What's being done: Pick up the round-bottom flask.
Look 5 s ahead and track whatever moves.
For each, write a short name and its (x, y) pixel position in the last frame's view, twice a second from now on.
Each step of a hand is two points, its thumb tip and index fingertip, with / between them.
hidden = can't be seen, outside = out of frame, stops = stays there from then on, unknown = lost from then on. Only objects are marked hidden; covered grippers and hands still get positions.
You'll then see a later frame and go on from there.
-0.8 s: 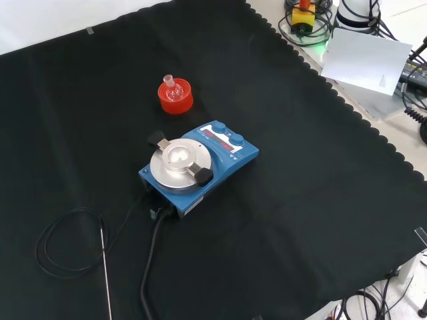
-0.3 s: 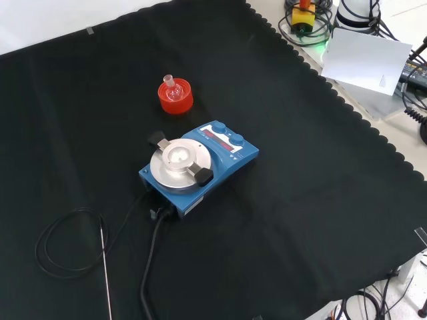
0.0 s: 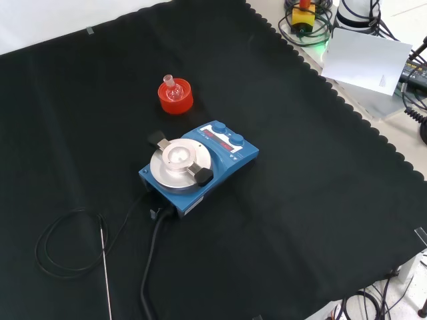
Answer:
white and black robot hand: outside outside outside (191, 16)/(157, 12) (187, 37)/(152, 33) (184, 59)/(149, 53) (179, 70)/(146, 65) (177, 76)/(145, 72) (177, 80)/(146, 77) (178, 84)/(151, 82) (178, 86)/(155, 84)

